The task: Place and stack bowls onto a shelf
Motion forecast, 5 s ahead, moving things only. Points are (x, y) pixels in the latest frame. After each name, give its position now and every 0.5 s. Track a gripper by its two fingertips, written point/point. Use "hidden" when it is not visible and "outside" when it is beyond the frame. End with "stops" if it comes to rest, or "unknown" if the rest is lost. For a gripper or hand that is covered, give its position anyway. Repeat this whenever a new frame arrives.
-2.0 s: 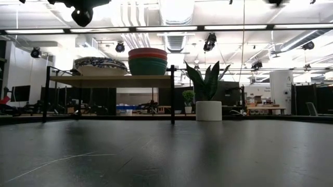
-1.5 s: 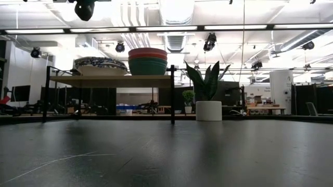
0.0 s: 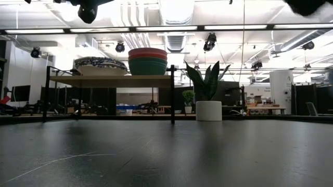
blue bowl: (305, 2) (226, 8) (171, 13) (157, 31) (151, 41) (149, 46) (148, 50) (147, 54) (148, 57) stops
left gripper: outside outside outside outside outside outside outside outside (119, 0)/(118, 2) (134, 13)/(132, 16) (144, 42)/(142, 43)
right gripper: outside (189, 1)/(192, 3) (168, 3)/(170, 4) (154, 18)/(157, 20) (152, 22)/(156, 24) (149, 26)/(155, 28) (146, 30)/(155, 32) (144, 31)/(154, 33) (144, 21)/(148, 22) (151, 3)/(153, 5) (157, 8)/(159, 11)

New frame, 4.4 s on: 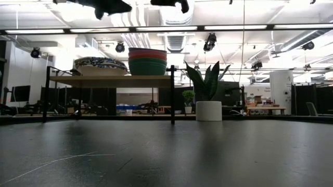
left gripper: (132, 7)/(130, 10) (142, 36)/(140, 38) (145, 48)/(143, 49) outside outside outside outside (75, 15)/(71, 17) (76, 27)/(73, 29) (77, 38)/(74, 40) (78, 43)/(75, 45)
right gripper: (150, 2)/(152, 4) (156, 7)/(158, 10) (158, 10)/(160, 13) (167, 10)/(169, 13) (182, 9)/(183, 12) (199, 9)/(200, 13) (225, 13)/(227, 17) (252, 17)/(254, 21) (268, 12)/(269, 15) (272, 22)/(274, 25) (272, 36)/(273, 38)

